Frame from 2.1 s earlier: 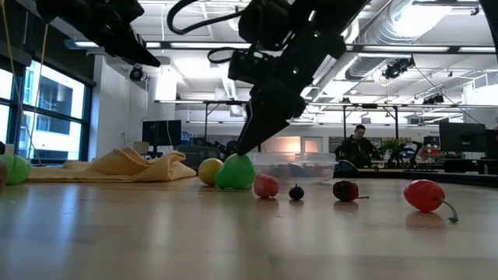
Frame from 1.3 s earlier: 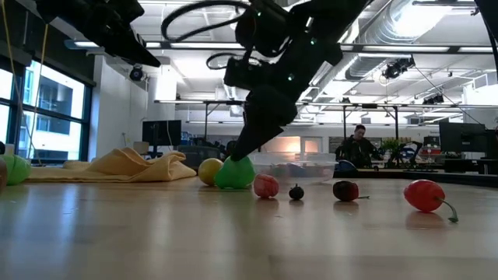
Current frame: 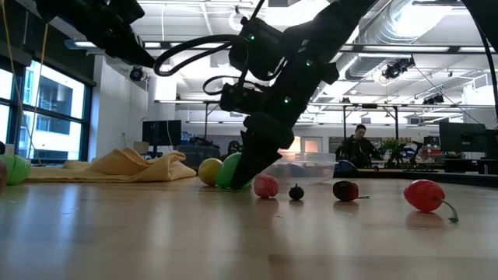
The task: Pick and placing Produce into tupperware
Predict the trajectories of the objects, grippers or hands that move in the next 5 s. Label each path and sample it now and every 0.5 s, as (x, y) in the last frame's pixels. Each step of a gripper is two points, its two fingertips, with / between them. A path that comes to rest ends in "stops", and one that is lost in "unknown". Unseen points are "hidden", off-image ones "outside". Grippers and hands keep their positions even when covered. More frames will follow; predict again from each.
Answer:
green pear: (235, 172) (233, 172) (236, 148) (255, 91) (284, 124) (297, 146) (297, 152) (295, 156) (295, 165) stops
robot's right gripper: (232, 188)/(234, 183) (232, 187)/(234, 184) (230, 166)/(232, 164) (251, 88)/(259, 90) (288, 127)/(298, 127) (292, 160)/(301, 160) (292, 162)/(302, 162) (290, 161)/(300, 161) (284, 162)/(295, 162) (274, 137)/(284, 140) (249, 133)/(252, 130)

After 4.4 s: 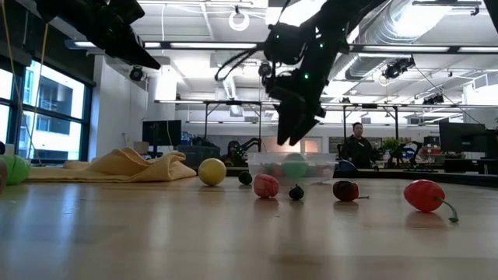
green pear: (294, 166) (294, 166) (294, 166) (295, 166) (297, 166) (301, 166) stops
small dark round fruit: (245, 178) (245, 178) (245, 178) (245, 178) (245, 178) (245, 178) (245, 178) (245, 178) (245, 178) (245, 178) (258, 157)
clear plastic tupperware: (292, 168) (292, 168) (292, 168) (292, 168) (296, 168) (301, 168) (306, 168) (308, 168) (310, 168) stops
robot's right gripper: (279, 146)/(290, 147) (250, 127)/(255, 125) (244, 150)/(243, 144) (243, 164)/(242, 161) (251, 173)/(250, 169) (245, 172)/(244, 168) (244, 177)/(243, 174) (244, 177)/(243, 174) (243, 183)/(243, 180) stops

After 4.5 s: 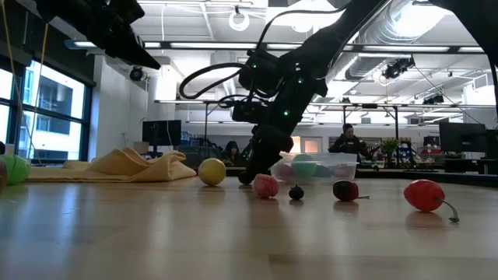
small dark round fruit: (245, 178) (258, 157) (271, 136) (284, 114) (306, 142) (305, 156) hidden hidden hidden hidden hidden
robot's right gripper: (244, 183)/(244, 181) (244, 183)/(244, 181) (242, 157)/(242, 156) (281, 119)/(284, 119) (302, 146)/(308, 147) (299, 159)/(305, 160) (297, 160)/(305, 161) (290, 137)/(298, 140) (280, 98)/(288, 102) (318, 115)/(319, 127) (388, 121)/(374, 137)

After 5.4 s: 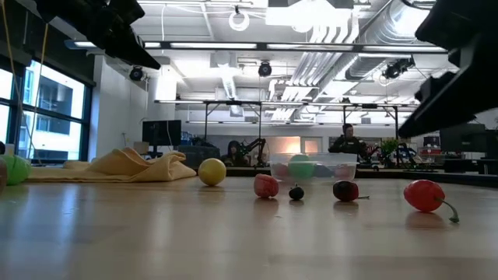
bright red pepper with green stem: (425, 196) (425, 196) (425, 196) (428, 195) (434, 194) (439, 194) (438, 194) (434, 185) (417, 142) (353, 74) (320, 91)
robot's right gripper: (414, 126)/(398, 136) (436, 149)/(412, 160) (425, 183)/(402, 183) (421, 200)/(405, 196) (419, 209)/(405, 203) (427, 208)/(415, 204) (426, 207)/(415, 204) (424, 206)/(417, 204) (404, 153)/(398, 155) (327, 40)/(330, 44) (305, 99)/(310, 101)

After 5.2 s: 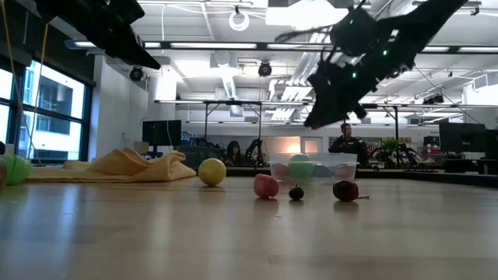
bright red pepper with green stem: (315, 121) (327, 161) (329, 167) (330, 173) stops
robot's right gripper: (305, 126)/(310, 128) (318, 162)/(323, 163) (322, 166)/(330, 167) (316, 158)/(324, 159) (311, 98)/(314, 104) (346, 113)/(342, 118) (340, 151)/(330, 151) (355, 171)/(341, 171) (353, 172)/(339, 171) (345, 192)/(334, 187) (345, 193)/(335, 188)

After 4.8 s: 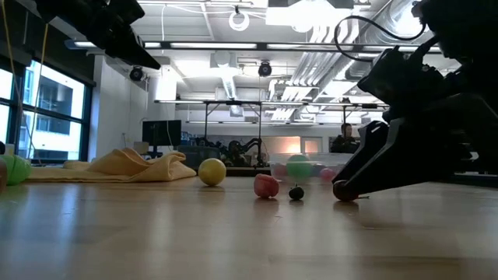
dark red cherry with stem: (345, 191) (345, 191) (345, 191) (345, 191) (346, 191) (336, 170) (312, 95) (308, 92) (310, 146) (314, 164) (314, 169)
robot's right gripper: (345, 193)/(334, 188) (345, 193)/(335, 189) (345, 199)/(336, 194) (346, 200)/(338, 196) (345, 199)/(339, 196) (342, 195)/(338, 193) (293, 75)/(295, 78) (303, 100)/(307, 102) (305, 152)/(310, 152) (304, 169)/(309, 169) (302, 169)/(310, 168)

